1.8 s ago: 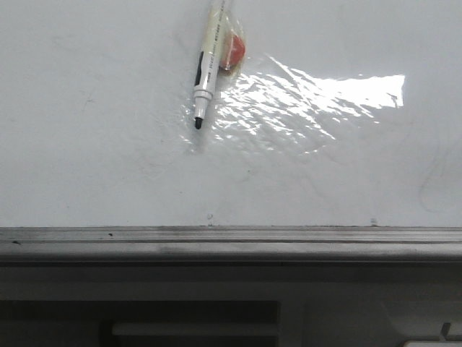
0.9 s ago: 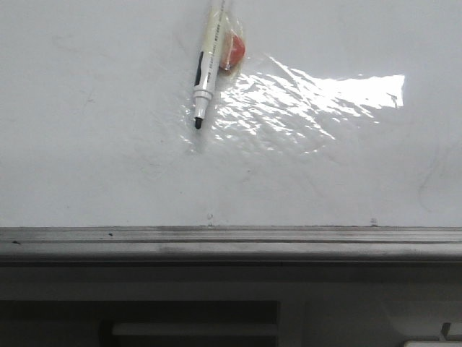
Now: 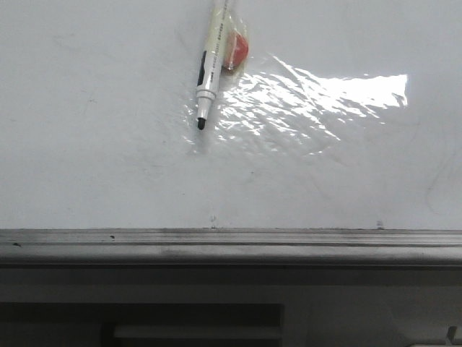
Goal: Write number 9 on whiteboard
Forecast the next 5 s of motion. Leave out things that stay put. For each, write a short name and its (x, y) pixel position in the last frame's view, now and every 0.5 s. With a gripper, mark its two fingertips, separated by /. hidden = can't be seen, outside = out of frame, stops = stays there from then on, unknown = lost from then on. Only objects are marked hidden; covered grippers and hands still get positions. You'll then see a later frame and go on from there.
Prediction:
white marker with taped red magnet: (218, 51) (219, 51) (218, 51) (218, 51) (207, 56) (196, 62) (185, 73) (180, 93) (180, 105) hidden hidden
left gripper: outside outside outside (228, 71)/(184, 88) (191, 119)/(169, 111) (154, 168)/(154, 134) (127, 205)/(141, 156) (118, 224)/(135, 174) (115, 233)/(131, 184) outside outside
right gripper: outside outside outside outside outside outside (331, 28)/(377, 14) (173, 50)/(233, 40) (155, 95)/(209, 80) outside outside

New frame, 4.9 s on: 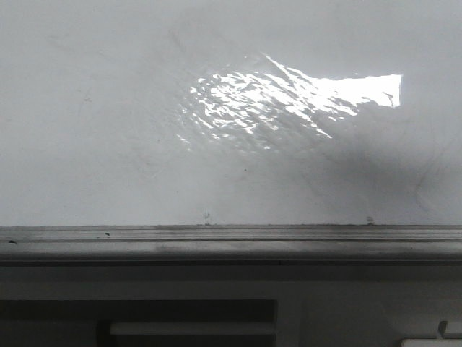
white marker with taped red magnet: hidden hidden (364, 10) (362, 16) (404, 40) (431, 95) (403, 94) (346, 76) (300, 87) (281, 82) (262, 77)
left gripper: outside outside outside outside outside outside outside (247, 170)/(213, 98) (284, 218)/(269, 170) (271, 211)/(248, 160) (257, 204)/(228, 150)
right gripper: outside outside outside (336, 20)/(354, 18) outside (418, 92)/(437, 86) (390, 90)/(397, 72) (334, 69)/(318, 33) (279, 90)/(273, 54) outside outside

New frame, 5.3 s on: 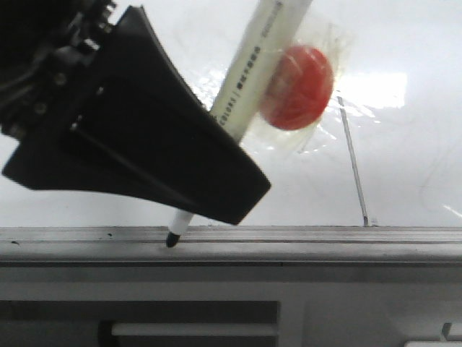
white marker with taped red magnet: (260, 76) (238, 38) (192, 23) (175, 45) (172, 44) (172, 59) (179, 60) stops
left gripper: (256, 204)/(225, 150) (248, 128)/(215, 103) (217, 69)/(181, 78) (198, 96)/(165, 104) (206, 81)/(168, 94) (219, 74)/(173, 94) outside outside outside outside outside

